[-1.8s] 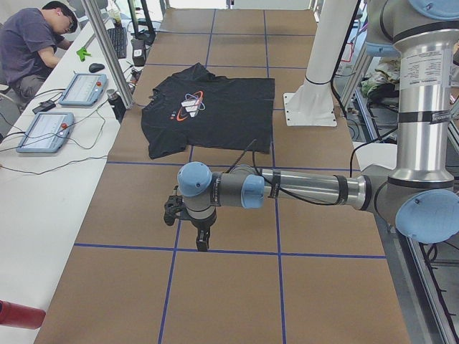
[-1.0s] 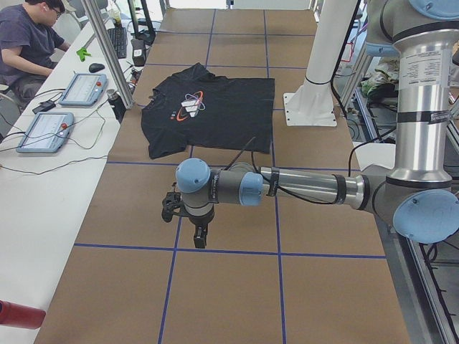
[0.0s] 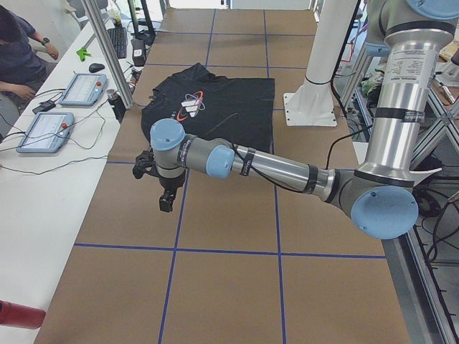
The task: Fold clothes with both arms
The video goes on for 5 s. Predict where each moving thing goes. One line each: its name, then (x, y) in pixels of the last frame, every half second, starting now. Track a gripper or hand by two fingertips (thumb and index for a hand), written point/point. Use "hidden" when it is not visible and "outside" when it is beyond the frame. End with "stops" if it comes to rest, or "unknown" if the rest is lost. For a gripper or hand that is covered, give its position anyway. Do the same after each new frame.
hand on the left: (34, 91)/(35, 95) (37, 88)/(40, 91) (41, 85)/(44, 87) outside outside outside (49, 45)/(52, 49) (55, 46)/(58, 50) (60, 46)/(65, 51) (63, 47)/(68, 52) (62, 48)/(68, 54)
hand on the right: (53, 56)/(57, 59) (58, 55)/(61, 58) (61, 55)/(64, 58) (59, 57)/(61, 62) (56, 60)/(58, 66) (54, 62)/(55, 69) stops
robot's left gripper: (170, 209)/(180, 187) (161, 181)/(173, 163) (155, 176)/(167, 159) (151, 171)/(162, 153) (147, 168)/(158, 150) stops
robot's right gripper: (223, 4)/outside (216, 10)/(213, 6) (204, 24)/(201, 19) (196, 37)/(192, 32) (193, 49)/(188, 43) (194, 61)/(191, 55) (197, 64)/(194, 59) (197, 65)/(195, 60) (199, 66)/(196, 61) stops

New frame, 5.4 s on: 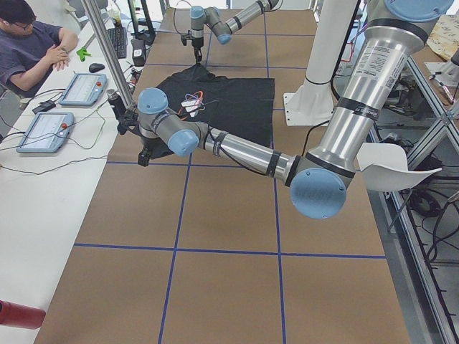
robot's left gripper: (146, 164)/(156, 146) (145, 162)/(155, 144) (145, 162)/(155, 144) (145, 161)/(155, 143) (145, 160)/(155, 142) (145, 160)/(155, 142) (145, 160)/(155, 142) (144, 160)/(155, 142) (144, 161)/(155, 142) (151, 156)/(159, 138) (156, 155)/(161, 138)
robot's right gripper: (199, 66)/(198, 64) (198, 64)/(198, 64) (193, 61)/(193, 61) (189, 67)/(189, 67) (184, 79)/(184, 79) (178, 84)/(178, 83) (177, 86)/(177, 85) (178, 88)/(178, 87) (177, 89)/(176, 84) (172, 80)/(173, 73) (171, 72)/(173, 65)

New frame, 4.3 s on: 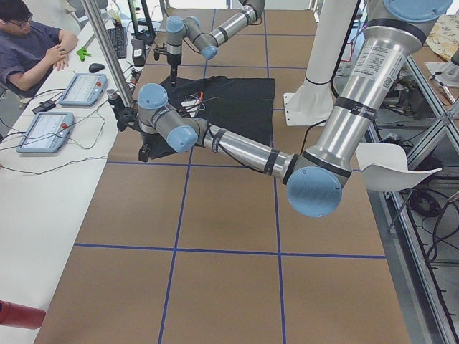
hand on the left: (61, 46)/(67, 52) (61, 46)/(67, 52) (61, 46)/(67, 52) (61, 46)/(67, 52) (61, 46)/(67, 52) (61, 46)/(67, 52) (61, 46)/(67, 52) (61, 46)/(67, 52) (64, 46)/(70, 52) (68, 47)/(74, 53) (72, 46)/(77, 51)
hand on the right: (54, 63)/(56, 70) (54, 63)/(56, 70) (54, 63)/(56, 70) (54, 63)/(56, 70) (54, 63)/(56, 70) (54, 63)/(56, 70) (54, 63)/(56, 70) (54, 63)/(56, 70) (50, 57)/(52, 65) (42, 47)/(45, 56) (36, 37)/(38, 45)
robot's left gripper: (146, 159)/(155, 141) (157, 154)/(162, 137) (152, 155)/(156, 138) (146, 158)/(150, 143) (147, 157)/(151, 144) (148, 159)/(151, 147) (150, 160)/(152, 150) (150, 160)/(153, 150) (151, 160)/(153, 151) stops
robot's right gripper: (174, 87)/(175, 79) (171, 74)/(173, 67) stops

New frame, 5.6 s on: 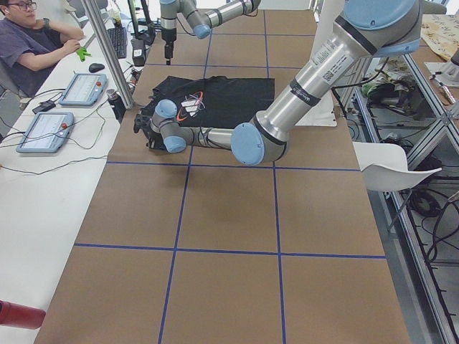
robot's left gripper: (151, 145)/(151, 144) (154, 128)/(154, 127) (167, 116)/(167, 116) (175, 111)/(175, 111) (169, 109)/(169, 109) (169, 104)/(169, 104) (173, 104)/(173, 103) (172, 107)/(172, 95) (177, 106)/(177, 90) (187, 116)/(186, 98) (197, 122)/(196, 103)
robot's right gripper: (169, 65)/(171, 58) (176, 54)/(178, 48) (180, 49)/(182, 43) (181, 48)/(182, 42) (180, 46)/(182, 40) (180, 46)/(182, 40) (180, 47)/(182, 41) (180, 46)/(182, 41) (184, 45)/(186, 40) (197, 43)/(198, 39) (220, 49)/(221, 45)

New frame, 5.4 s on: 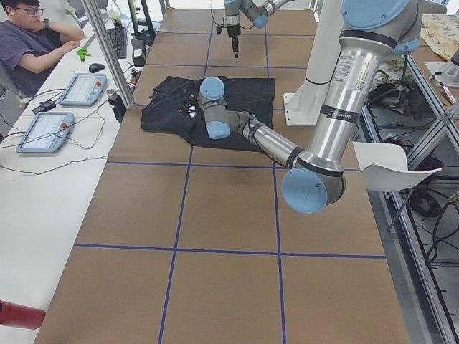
hand on the left: (75, 41)/(80, 43) (49, 35)/(49, 36) (25, 30)/(21, 29) stops
robot's right gripper: (236, 56)/(237, 52) (257, 71)/(256, 65) (268, 75)/(267, 69) (274, 77)/(272, 71) (276, 80)/(274, 75) stops

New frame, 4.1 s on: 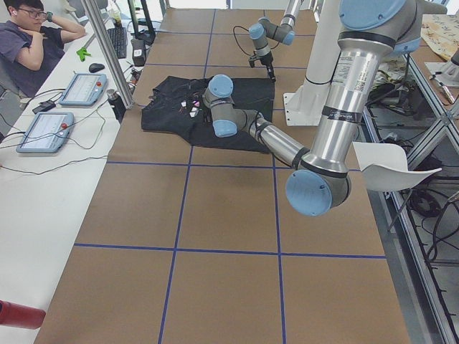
robot's left gripper: (203, 122)/(203, 103) (203, 122)/(203, 103) (204, 123)/(204, 104) (222, 132)/(221, 113) (245, 147)/(244, 130) (259, 153)/(258, 136) (265, 152)/(263, 138) stops
robot's right gripper: (275, 81)/(274, 77) (275, 79)/(275, 78) (273, 78)/(273, 78) (270, 75)/(270, 75) (269, 71)/(269, 71) (267, 68)/(267, 67) (265, 64)/(265, 64) stops

